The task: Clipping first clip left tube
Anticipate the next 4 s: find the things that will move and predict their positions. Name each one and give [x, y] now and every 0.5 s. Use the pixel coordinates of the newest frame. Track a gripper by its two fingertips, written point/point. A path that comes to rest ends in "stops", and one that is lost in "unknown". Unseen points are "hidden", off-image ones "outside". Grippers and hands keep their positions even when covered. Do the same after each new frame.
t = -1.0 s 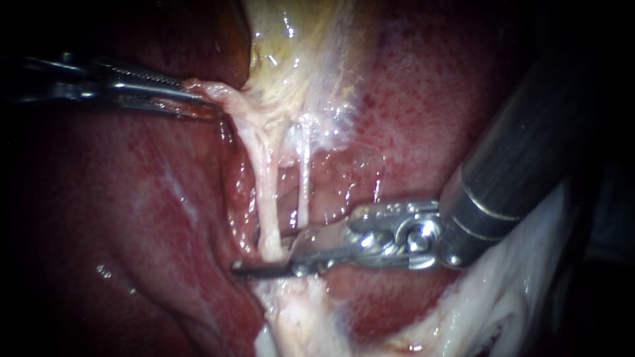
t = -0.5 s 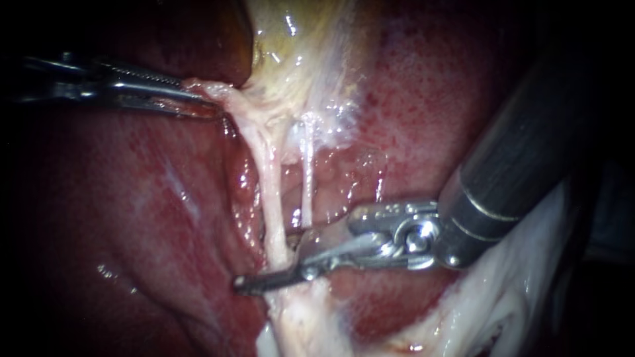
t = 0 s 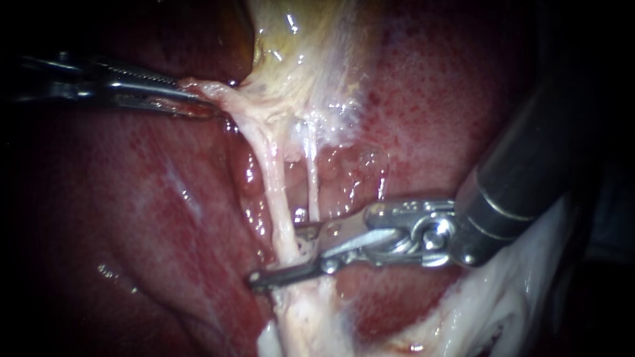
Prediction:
thick pale tissue tube: [280, 210] [276, 212] [273, 214] [264, 216] [260, 217] stops
right gripper: [249, 282]/[278, 237] [250, 294]/[265, 249] [252, 306]/[253, 262] [234, 314]/[231, 271] [220, 314]/[220, 271] [217, 325]/[217, 284] [216, 318]/[215, 289] [213, 303]/[213, 289] [212, 297]/[213, 286]

